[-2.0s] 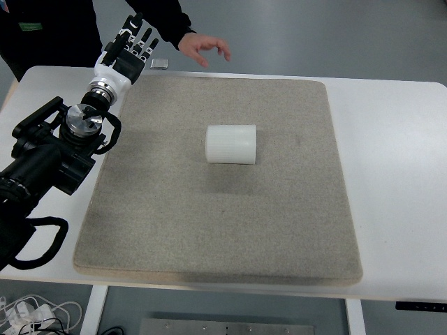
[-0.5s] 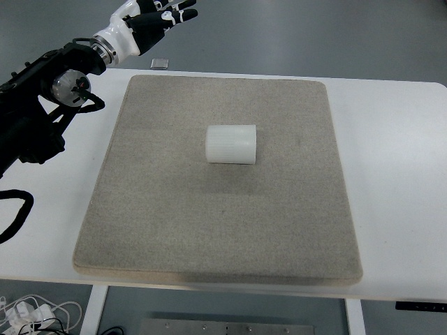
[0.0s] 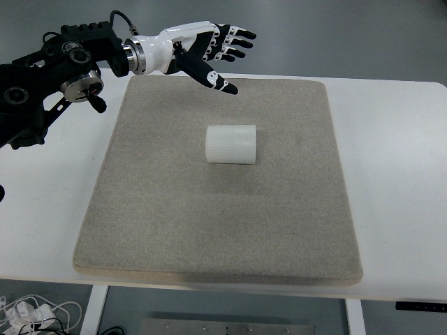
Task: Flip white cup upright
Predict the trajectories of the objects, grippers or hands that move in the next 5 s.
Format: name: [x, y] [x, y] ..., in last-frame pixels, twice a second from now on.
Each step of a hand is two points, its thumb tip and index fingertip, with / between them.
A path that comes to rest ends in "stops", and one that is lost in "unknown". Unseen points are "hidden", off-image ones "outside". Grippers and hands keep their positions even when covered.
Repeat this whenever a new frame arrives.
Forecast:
white cup: [231, 144] [231, 144] [231, 144] [231, 144] [232, 143] [232, 141] [235, 111] [229, 74] [203, 61] [181, 75] [180, 95]
black and white robot hand: [237, 91]/[256, 36] [210, 140]/[243, 98] [217, 151]/[249, 112] [232, 160]/[263, 122] [232, 159]/[261, 122] [232, 157]/[259, 121] [237, 125]/[255, 87] [230, 87]/[239, 44] [203, 71]/[202, 25] [184, 86]/[176, 41] [184, 106]/[175, 63]

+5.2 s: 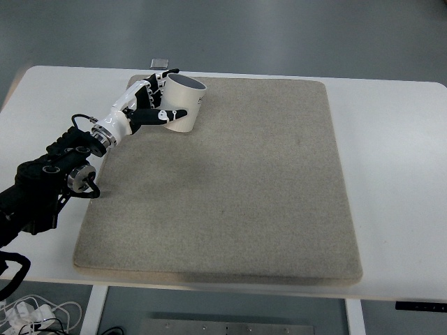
white cup: [183, 102] [189, 110] [192, 110] [184, 98] [189, 89] [190, 93] [190, 99] [187, 106] [182, 114] stops
black and white robot hand: [186, 112]/[178, 70] [192, 121]/[185, 79] [195, 121]/[188, 78] [190, 110]/[179, 67] [197, 103]/[182, 57] [199, 104]/[182, 61] [199, 108]/[180, 67] [199, 93]/[175, 47] [196, 67]/[172, 19] [175, 50]/[152, 19] [153, 32]/[133, 20]

